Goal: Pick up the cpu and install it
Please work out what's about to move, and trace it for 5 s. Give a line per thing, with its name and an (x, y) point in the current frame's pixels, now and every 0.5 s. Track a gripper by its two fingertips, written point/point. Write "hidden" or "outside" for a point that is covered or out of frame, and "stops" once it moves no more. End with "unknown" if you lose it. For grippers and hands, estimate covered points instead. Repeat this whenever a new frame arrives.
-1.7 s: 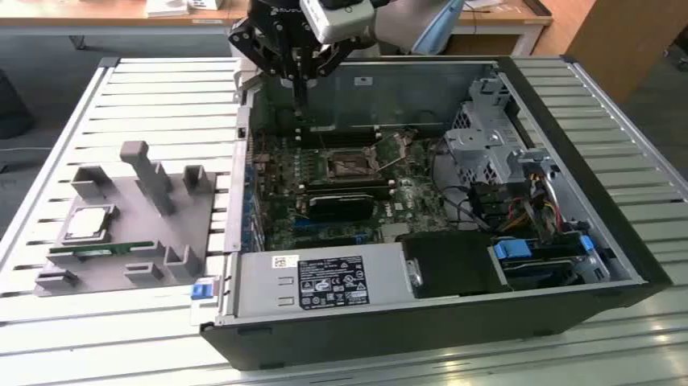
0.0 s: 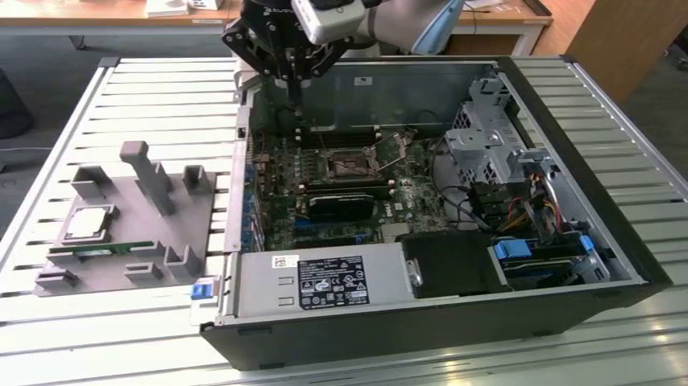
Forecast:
gripper: (298, 112)/(297, 112) (296, 112)/(296, 112) (295, 112)/(294, 112) (293, 112)/(293, 112) (292, 112)/(291, 112) (290, 112)/(289, 112) (288, 113)/(287, 113) (284, 113)/(284, 113) (281, 113)/(280, 113) stops

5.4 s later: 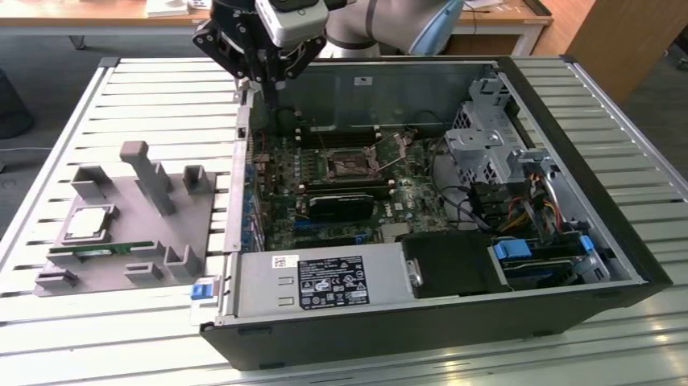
gripper: (275, 114)/(274, 114) (273, 114)/(272, 114) (271, 114)/(270, 114) (268, 115)/(267, 115) (266, 115)/(266, 115) (264, 116)/(263, 116) (261, 116)/(260, 116) (257, 116)/(257, 116) (254, 117)/(254, 117) (251, 117)/(250, 117) (243, 119)/(243, 119)

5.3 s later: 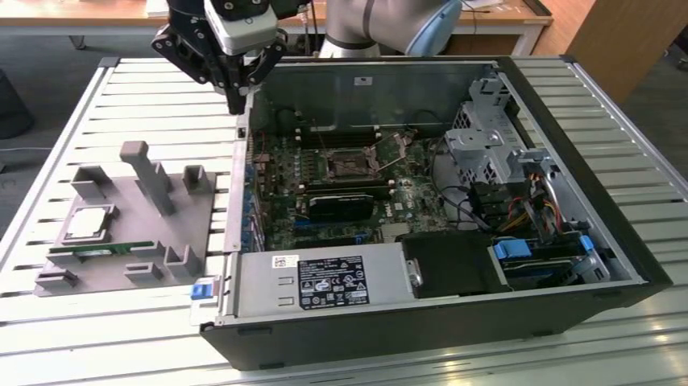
gripper: (242, 119)/(241, 119) (238, 119)/(237, 119) (234, 120)/(233, 120) (231, 120)/(230, 120) (227, 121)/(227, 121) (224, 121)/(223, 121) (220, 122)/(220, 122) (217, 123)/(217, 123) (214, 123)/(214, 123) (211, 124)/(211, 124) (209, 124)/(208, 124)

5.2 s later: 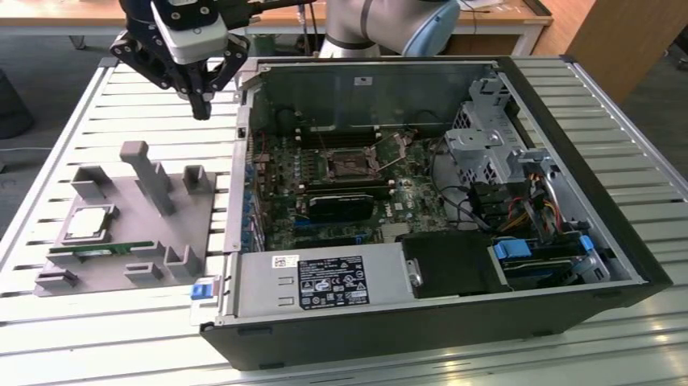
gripper: (208, 124)/(207, 124) (206, 125)/(206, 125) (204, 125)/(204, 125) (202, 125)/(202, 125) (201, 125)/(200, 125) (199, 126)/(199, 126) (197, 126)/(196, 126) (193, 127)/(193, 127) (188, 127)/(187, 127) (176, 126)/(175, 126) (165, 120)/(165, 120)

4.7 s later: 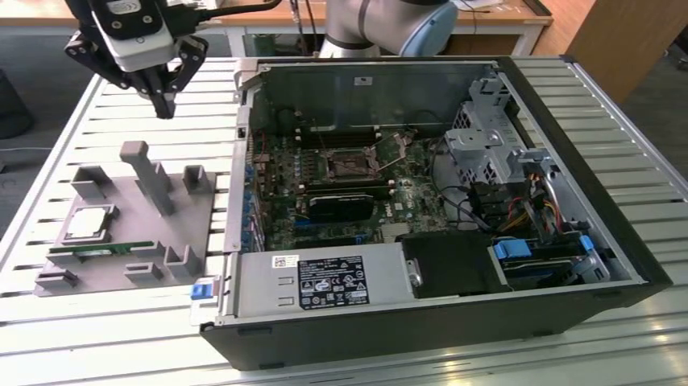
gripper: (172, 123)/(171, 123) (160, 120)/(159, 120) (147, 122)/(146, 122) (133, 124)/(133, 124) (120, 126)/(119, 126) (107, 129)/(106, 129) (95, 130)/(94, 130) (87, 131)/(86, 131) (79, 132)/(78, 132) (70, 133)/(70, 133) (58, 136)/(57, 136)

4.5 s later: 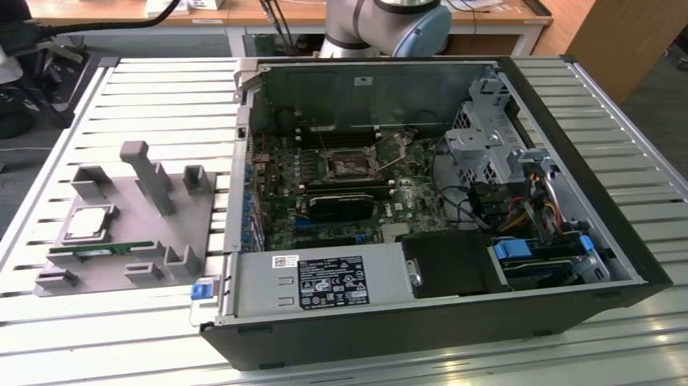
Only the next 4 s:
gripper: (70, 133)/(70, 133) (58, 136)/(57, 136) (47, 137)/(47, 137) (36, 138)/(35, 138) (27, 139)/(27, 139) (21, 139)/(21, 139) (18, 141)/(18, 140) (19, 144)/(18, 144) (22, 148)/(22, 148)

